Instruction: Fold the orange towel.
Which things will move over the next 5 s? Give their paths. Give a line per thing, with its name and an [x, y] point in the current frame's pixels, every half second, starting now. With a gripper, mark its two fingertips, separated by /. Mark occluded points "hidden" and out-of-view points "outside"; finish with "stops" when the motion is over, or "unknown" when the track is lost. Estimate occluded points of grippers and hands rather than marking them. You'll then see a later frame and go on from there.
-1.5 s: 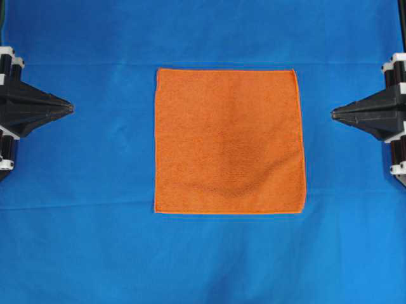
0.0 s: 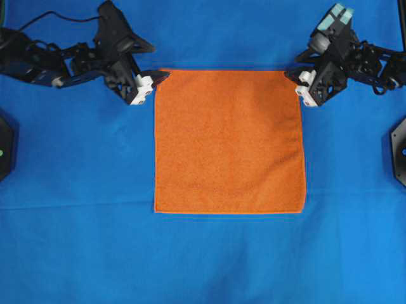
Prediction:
orange towel: [228, 142] [228, 142] [228, 142] [229, 137] [229, 155] [230, 172] [229, 177] stops
robot's left gripper: [155, 45]/[172, 77] [162, 60]/[169, 74] [166, 73]/[167, 75] [165, 65]/[166, 67] [162, 110]/[162, 113] [159, 172]/[159, 175] [161, 195]/[160, 198] [162, 187]/[159, 206] [164, 163]/[160, 197] [165, 119]/[167, 150] [163, 123]/[165, 153]
robot's right gripper: [282, 80]/[300, 55] [286, 76]/[294, 66] [287, 75]/[293, 67] [294, 69]/[300, 60] [296, 109]/[300, 99] [304, 175]/[305, 164] [305, 198]/[306, 187] [297, 202]/[298, 190] [299, 199]/[303, 162] [297, 147]/[308, 115] [292, 153]/[303, 122]

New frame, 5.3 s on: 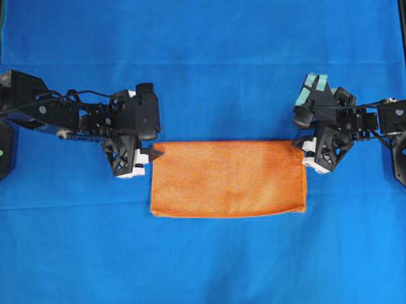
orange towel: [228, 179] [228, 179] [227, 178] [230, 167] [236, 151] [241, 136] [242, 124] [261, 127] [255, 131] [250, 135] [244, 136]
robot's left gripper: [162, 129]/[164, 155] [159, 145]/[159, 149] [160, 145]/[160, 149] [159, 141]/[159, 145] [160, 148]/[160, 153] [206, 182]/[205, 187] [253, 200]/[251, 205] [279, 204]/[278, 209] [289, 209]/[287, 213] [229, 206]/[228, 210] [226, 205]/[225, 213]
robot's right gripper: [291, 153]/[302, 123] [294, 149]/[297, 139] [294, 149]/[297, 139] [301, 135]/[305, 124] [305, 137]/[308, 125] [288, 71]/[294, 60] [233, 38]/[238, 27] [251, 41]/[256, 29] [261, 48]/[266, 37] [221, 54]/[225, 43] [216, 58]/[219, 47]

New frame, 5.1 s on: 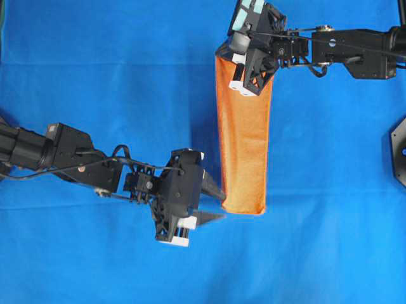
orange towel: [244, 134] [239, 137] [231, 138] [230, 139] [230, 139] [230, 139] [230, 139] [228, 135] [228, 133] [230, 123] [229, 127]
robot's left gripper: [227, 201]/[224, 218] [226, 191]/[220, 222] [169, 169]/[161, 203] [122, 118]/[119, 153] [112, 112]/[111, 146] [158, 82]/[163, 118] [194, 52]/[206, 86] [196, 48]/[207, 72] [205, 73]/[206, 76] [203, 57]/[204, 60] [200, 55]/[201, 58]
robot's right gripper: [215, 58]/[218, 47] [211, 75]/[221, 39] [250, 81]/[261, 41] [298, 121]/[303, 80] [300, 131]/[303, 91] [283, 93]/[296, 58] [262, 81]/[277, 51] [256, 83]/[270, 57] [258, 76]/[262, 66] [258, 62]/[263, 51] [258, 59]/[263, 49]

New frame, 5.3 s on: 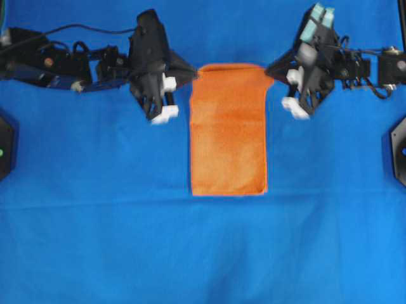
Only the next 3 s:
orange towel: [229, 129] [228, 152] [228, 157] stops
robot's left gripper: [199, 73]/[200, 77] [196, 142]/[196, 145] [194, 168]/[194, 172] [199, 158]/[195, 191] [181, 148]/[176, 184] [119, 119]/[113, 160] [65, 99]/[62, 138]
robot's right gripper: [265, 78]/[270, 66] [270, 134]/[273, 122] [263, 163]/[266, 152] [258, 183]/[264, 147] [266, 166]/[273, 126] [311, 139]/[318, 93] [341, 132]/[348, 89]

